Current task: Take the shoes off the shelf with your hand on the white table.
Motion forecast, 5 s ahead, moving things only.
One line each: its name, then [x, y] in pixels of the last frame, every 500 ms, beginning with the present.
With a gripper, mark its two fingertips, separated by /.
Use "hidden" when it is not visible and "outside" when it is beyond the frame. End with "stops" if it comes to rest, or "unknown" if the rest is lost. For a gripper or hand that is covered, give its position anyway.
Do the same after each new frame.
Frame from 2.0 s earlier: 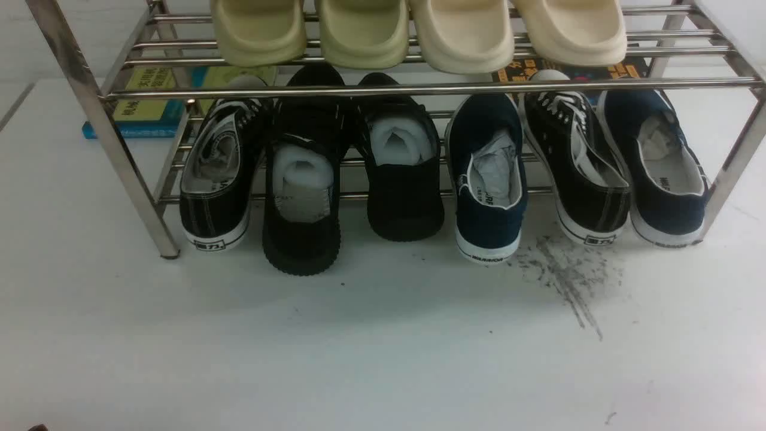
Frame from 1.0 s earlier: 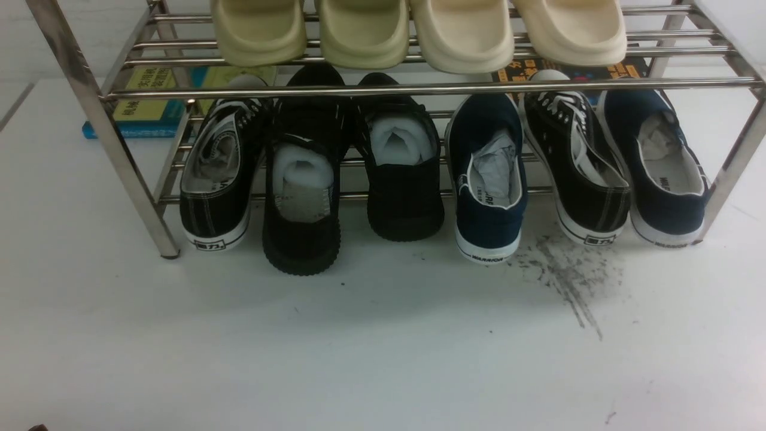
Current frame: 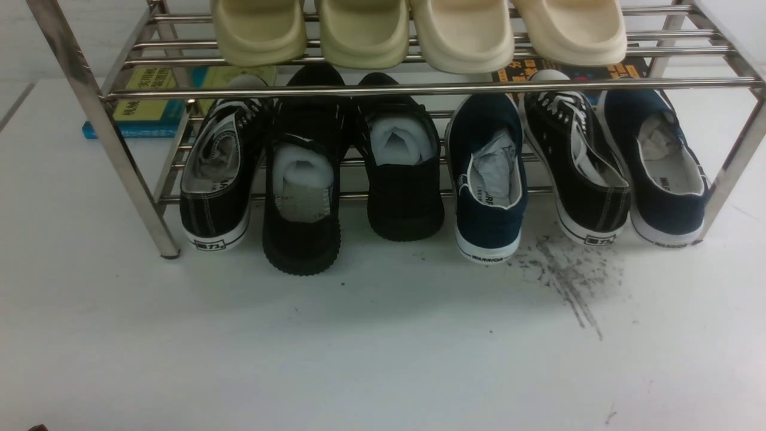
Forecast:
navy slip-on shoe: [653, 165] [653, 165] [653, 165] [653, 165] [653, 165] [653, 165] [653, 165] [653, 165] [655, 164] [658, 165] [685, 170]
robot's right gripper: outside outside outside outside [688, 189]/[689, 189] [655, 175]/[680, 171] [649, 159]/[684, 157] [635, 179]/[669, 178] [635, 177]/[664, 175] [643, 159]/[672, 157] [634, 175]/[661, 173]

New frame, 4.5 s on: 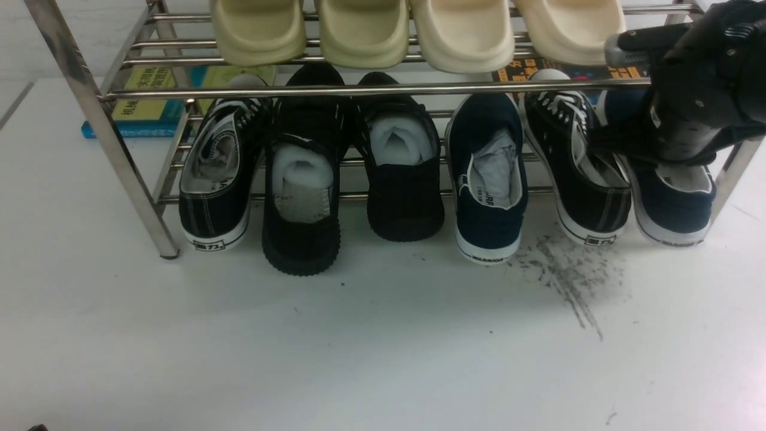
navy slip-on shoe: [658, 165] [685, 170] [713, 175] [740, 180] [692, 367] [620, 396] [581, 355] [554, 365] hidden [519, 364] [519, 364]
robot's right gripper: [643, 159]/[672, 157] [634, 175]/[661, 173] [686, 162]/[691, 162] outside outside outside [558, 355]/[564, 354] [539, 387]/[545, 385] [518, 416]/[527, 415] outside [475, 364]/[522, 350]

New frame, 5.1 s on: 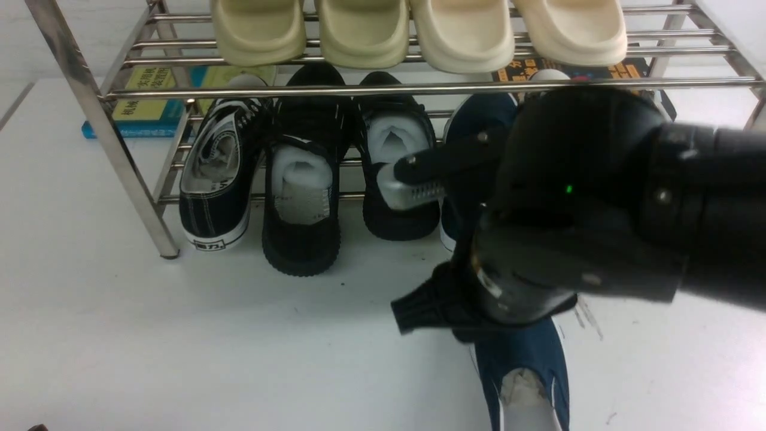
navy slip-on shoe: [480, 174] [480, 174] [480, 174] [480, 174] [508, 186] [500, 269] [466, 314] [428, 345] [413, 352] stops
robot's right gripper: [469, 322]/[512, 308] [488, 183]/[495, 182] [438, 191]/[471, 191] [443, 195]/[471, 192] [483, 186]/[489, 186] [482, 279]/[489, 276] [401, 391]/[409, 387] [361, 412]/[368, 409] [383, 424]/[391, 422] outside/[424, 419] [247, 324]/[306, 299]

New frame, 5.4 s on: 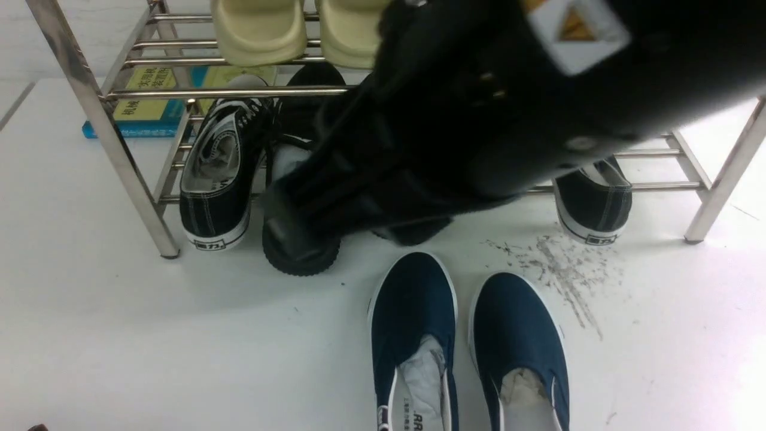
robot's right gripper: [314, 215]/[363, 190] outside [757, 386]/[757, 385] [742, 398]/[742, 398] outside outside outside outside outside stops

